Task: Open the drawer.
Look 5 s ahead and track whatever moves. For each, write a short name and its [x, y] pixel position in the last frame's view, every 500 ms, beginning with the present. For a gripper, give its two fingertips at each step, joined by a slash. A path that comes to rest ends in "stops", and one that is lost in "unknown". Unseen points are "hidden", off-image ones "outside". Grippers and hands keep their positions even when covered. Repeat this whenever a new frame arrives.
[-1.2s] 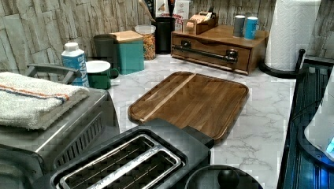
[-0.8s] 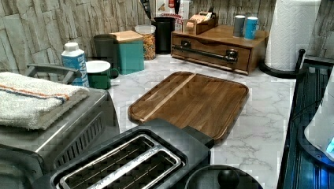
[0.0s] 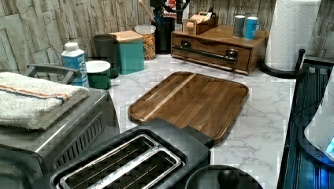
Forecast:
black robot gripper: [160, 25]/[179, 21] [173, 29]/[190, 23] [186, 33]/[201, 25] [188, 40]/[202, 29] [183, 46]/[196, 35] [184, 50]/[198, 40] [185, 57]/[200, 47] [186, 63]/[201, 52] [187, 64]/[202, 53] [188, 66]/[204, 55] [189, 67]/[205, 56]

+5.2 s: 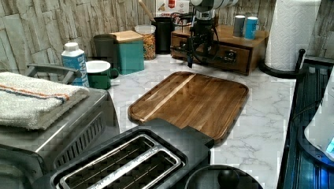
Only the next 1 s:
wooden drawer with black handle: [215, 49] [207, 54] [199, 59]
black robot gripper: [190, 68]/[205, 56] [180, 73]/[196, 62] [170, 79]/[187, 67]

